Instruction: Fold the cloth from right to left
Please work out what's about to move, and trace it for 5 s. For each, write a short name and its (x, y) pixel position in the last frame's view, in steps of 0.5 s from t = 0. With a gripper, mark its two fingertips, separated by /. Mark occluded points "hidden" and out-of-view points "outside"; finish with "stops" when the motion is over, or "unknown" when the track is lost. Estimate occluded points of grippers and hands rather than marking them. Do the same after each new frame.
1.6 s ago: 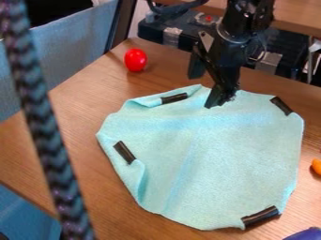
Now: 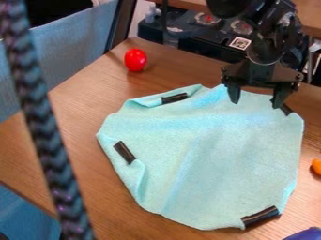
light blue cloth: (206, 153) (206, 153) (206, 153) (206, 153) (206, 153) (205, 152) (204, 151) (204, 151) (201, 151) (194, 154) (185, 156)
black robot gripper: (235, 103)/(275, 108) (250, 98)/(289, 102) (261, 96)/(299, 101) (267, 101)/(304, 106) (269, 108)/(306, 112) (271, 112)/(299, 115) (274, 113)/(291, 112) (269, 104)/(280, 102) (250, 101)/(260, 99) (217, 111)/(227, 109) (183, 116)/(193, 113)

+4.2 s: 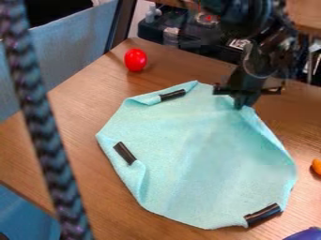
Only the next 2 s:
light blue cloth: (199, 153) (190, 155) (182, 157) (173, 159) (165, 160)
black robot gripper: (238, 109)/(247, 107) (204, 113)/(213, 111) (170, 117)/(179, 115) (144, 124)/(154, 121) (124, 132)/(134, 128)

